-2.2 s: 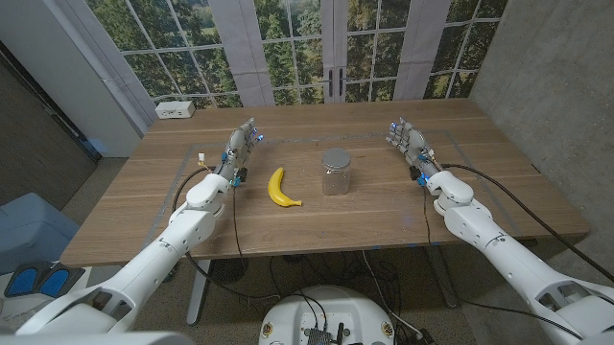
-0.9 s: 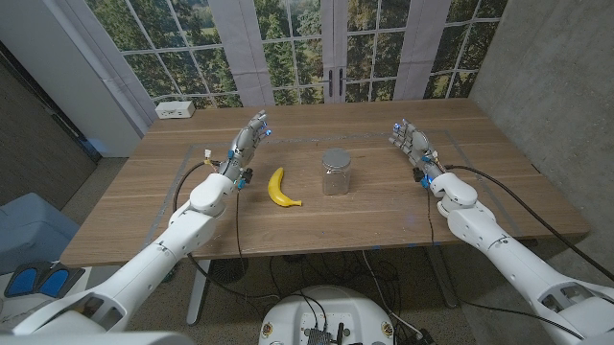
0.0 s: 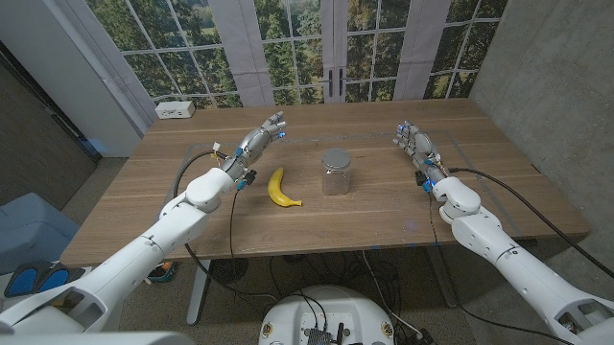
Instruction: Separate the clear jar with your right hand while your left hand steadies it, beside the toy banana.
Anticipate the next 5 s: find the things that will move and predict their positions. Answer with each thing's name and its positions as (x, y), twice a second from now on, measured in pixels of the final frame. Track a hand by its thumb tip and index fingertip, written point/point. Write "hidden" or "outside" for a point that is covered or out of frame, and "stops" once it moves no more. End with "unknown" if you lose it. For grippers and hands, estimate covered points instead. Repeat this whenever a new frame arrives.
left hand: (284, 134)/(282, 112) (289, 139)/(289, 117) (295, 143)/(295, 122) (304, 147)/(301, 127) (311, 154)/(308, 134) (316, 161)/(314, 140) (321, 168)/(319, 146) (324, 172)/(323, 150) (326, 176)/(326, 154) (329, 181)/(329, 157) (331, 183)/(331, 159)

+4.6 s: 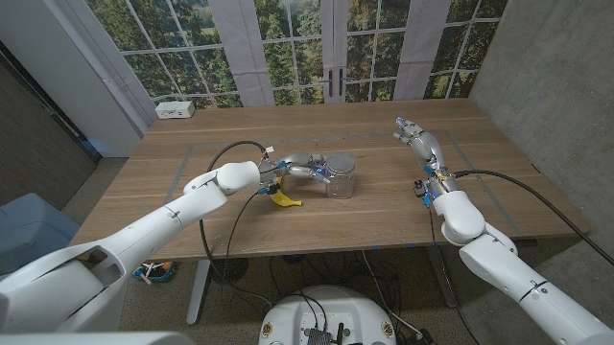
clear jar with grey lid: (341, 175) (342, 175) (343, 175) (348, 182) stops
left hand: (330, 182)/(330, 158) (331, 183)/(331, 159) (332, 183)/(332, 160) (331, 184)/(334, 163) (331, 186)/(335, 163) (329, 189)/(336, 160) (329, 192)/(338, 161) (334, 195)/(339, 164) (340, 194)/(338, 166) (340, 188)/(335, 163) (342, 187)/(336, 162)
right hand: (394, 135)/(397, 120) (395, 136)/(394, 122) (378, 125)/(389, 119) (375, 136)/(387, 126) (371, 140)/(385, 128) (369, 138)/(384, 125) (367, 139)/(381, 125) (365, 140)/(377, 127) stops

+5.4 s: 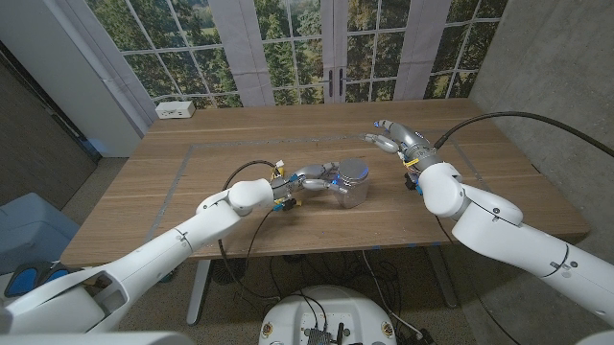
clear jar with grey lid: (352, 183) (352, 181) (350, 176) (350, 174) (351, 172) stops
left hand: (346, 192)/(340, 165) (350, 187)/(340, 163) (350, 180)/(338, 161) (351, 178)/(338, 159) (352, 176)/(340, 157) (353, 175)/(342, 156) (354, 174)/(342, 155) (354, 175)/(342, 156) (352, 177)/(342, 157) stops
right hand: (364, 137)/(374, 124) (364, 137)/(374, 123) (363, 136)/(374, 123) (361, 137)/(372, 124) (357, 140)/(367, 127) (354, 144)/(364, 130) (351, 148)/(361, 134) (346, 153)/(356, 137) (342, 157)/(351, 141) (342, 160)/(348, 144) (344, 161)/(347, 144)

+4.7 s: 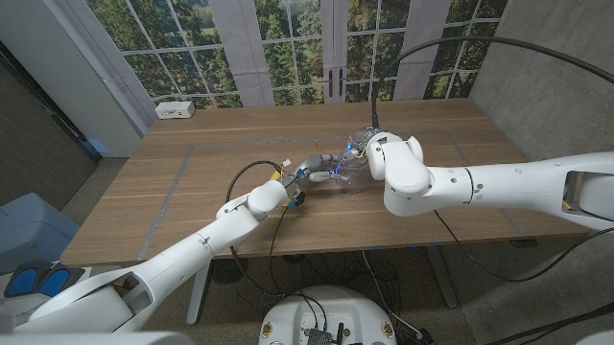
clear jar with grey lid: (353, 171) (354, 171) (355, 171) (357, 169) (375, 172) (377, 176) stops
left hand: (349, 178)/(342, 158) (346, 178)/(342, 159) (345, 178)/(342, 160) (346, 177)/(342, 160) (345, 176)/(342, 161) (347, 177)/(344, 160) (355, 179)/(353, 157) (361, 183)/(365, 156) (369, 185)/(369, 155) stops
right hand: (342, 160)/(347, 145) (345, 161)/(346, 144) (345, 163)/(343, 145) (348, 166)/(341, 146) (342, 163)/(342, 138) (339, 156)/(346, 135) (343, 141)/(358, 122) (351, 135)/(369, 116) (353, 137)/(373, 117) (355, 137)/(377, 116) (360, 136)/(382, 115)

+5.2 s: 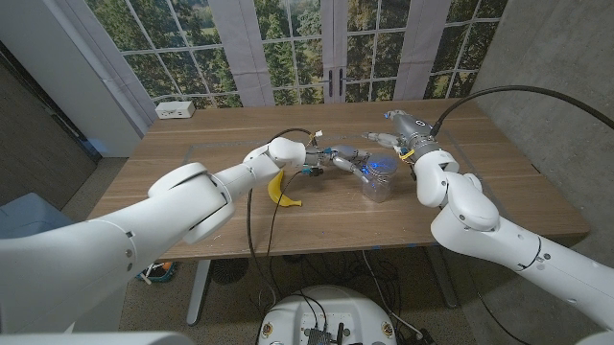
right hand: (362, 135)/(385, 115) (367, 141)/(391, 123) (369, 149)/(390, 131) (366, 154)/(384, 137) (364, 159)/(379, 143) (366, 161)/(375, 146) (369, 162)/(370, 148) (370, 163)/(365, 149) (369, 161)/(367, 145) (367, 154)/(375, 135) (369, 150)/(379, 132)

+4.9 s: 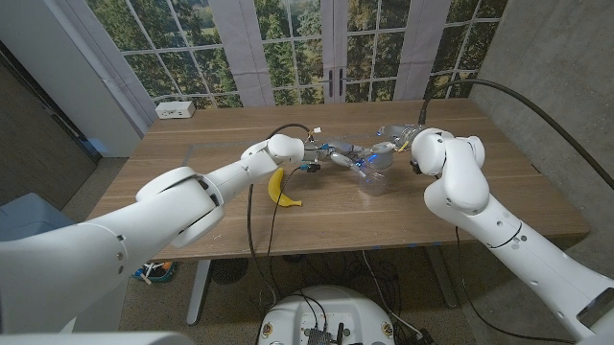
right hand: (369, 149)/(378, 132) (366, 151)/(383, 133) (363, 156)/(383, 138) (363, 158)/(381, 141) (368, 159)/(375, 142) (372, 159)/(366, 146) (373, 158)/(363, 146) (369, 151)/(370, 139) stops

